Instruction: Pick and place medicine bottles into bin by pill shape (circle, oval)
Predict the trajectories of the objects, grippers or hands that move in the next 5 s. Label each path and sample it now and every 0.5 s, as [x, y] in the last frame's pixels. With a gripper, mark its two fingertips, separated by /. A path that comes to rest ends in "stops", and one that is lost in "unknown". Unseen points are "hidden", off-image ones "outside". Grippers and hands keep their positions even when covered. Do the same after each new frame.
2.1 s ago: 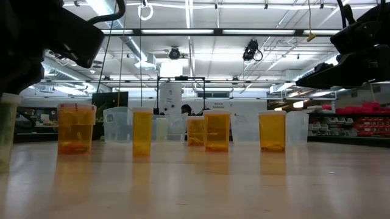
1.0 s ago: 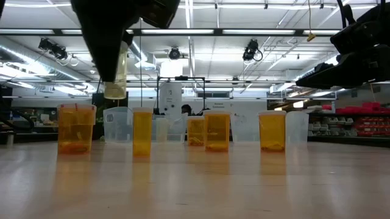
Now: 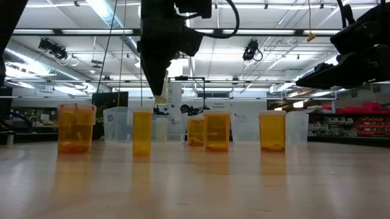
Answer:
pale yellow pill bottle: [161, 86] [149, 104] [137, 121] [135, 124] [134, 127] stops
robot's left gripper: [157, 96]/[158, 95] [149, 101]/[151, 101] [133, 116]/[135, 118] [138, 122]/[141, 124] [125, 133]/[127, 135] [125, 133]/[127, 135] [129, 131]/[132, 133] [140, 117]/[143, 119] [162, 100]/[165, 98] [163, 91]/[164, 87] [171, 80]/[169, 73]

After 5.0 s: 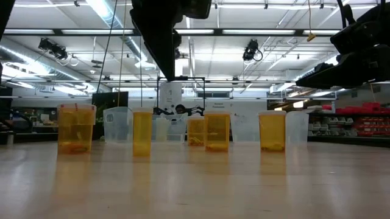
slim orange pill bottle: [142, 131] [142, 131] [142, 131] [142, 131] [142, 131] [142, 131] [137, 126] [150, 108] [157, 100] [156, 103] [154, 111]
robot's left gripper: [171, 80]/[169, 73] [158, 106]/[155, 103] [155, 114]/[152, 114] [150, 115]/[147, 115] [149, 115]/[146, 115] [149, 115]/[146, 115] [145, 110]/[142, 110] [157, 82]/[155, 82] [163, 90]/[162, 91] [160, 94]/[160, 95] [155, 103]/[156, 104]

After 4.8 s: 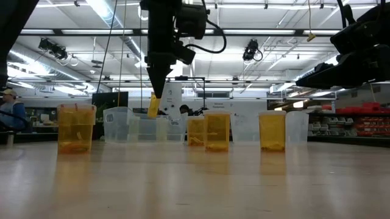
slim orange pill bottle: [154, 105] [154, 120] [151, 129] stops
robot's left gripper: [158, 96]/[159, 98] [157, 111]/[159, 113] [152, 121]/[155, 122] [152, 122]/[156, 123] [146, 121]/[149, 123] [159, 98]/[163, 98] [150, 87]/[150, 81] [99, 72]/[95, 71] [71, 71]/[64, 75] [28, 113]/[24, 116] [49, 132]/[50, 132]

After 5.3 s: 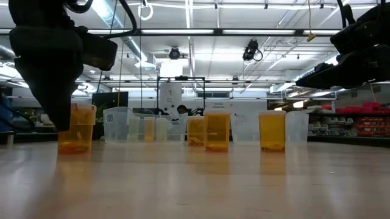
wide orange pill bottle: [76, 128] [86, 128] [93, 128] [96, 128] [142, 109] [186, 108] [213, 102] [237, 116] [239, 131] stops
robot's left gripper: [64, 131]/[65, 130] [81, 130]/[83, 128] [89, 127]/[92, 126] [103, 123]/[104, 122] [145, 106]/[151, 101] [188, 106]/[193, 103] [214, 99]/[220, 96] [238, 112]/[244, 110] [240, 127]/[246, 127] [241, 115]/[245, 118] [221, 92]/[223, 93]

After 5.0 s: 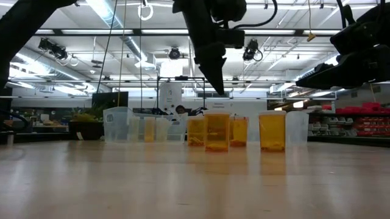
robot's left gripper: [221, 92]/[223, 93] [210, 87]/[208, 88] [183, 56]/[180, 55] [150, 54]/[145, 51] [134, 51]/[127, 45] [119, 57]/[111, 51] [108, 59]/[99, 51] [101, 61]/[89, 53] [97, 71]/[85, 65] [97, 72]/[86, 62] [98, 69]/[87, 58]
robot's right gripper: [307, 83]/[296, 85] [307, 83]/[296, 86] [307, 83]/[296, 86] [306, 82]/[295, 85] [303, 69]/[294, 81] [297, 70]/[293, 83] [295, 66]/[291, 81] [278, 66]/[277, 78] [240, 84]/[245, 90] [226, 90]/[232, 94] [224, 108]/[230, 110]

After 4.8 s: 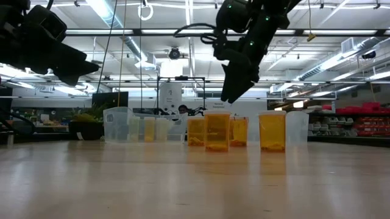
wide orange pill bottle: [238, 131] [238, 131] [238, 131] [239, 131] [239, 131] [239, 131] [241, 130] [243, 116] [249, 110] [254, 112] [254, 128]
robot's right gripper: [224, 100]/[230, 103] [228, 115]/[234, 116] [231, 116]/[237, 117] [234, 117]/[241, 118] [235, 119]/[244, 120] [235, 123]/[243, 124] [235, 123]/[240, 123] [238, 110]/[244, 110] [243, 98]/[250, 95] [247, 107]/[255, 105] [249, 124]/[257, 123]

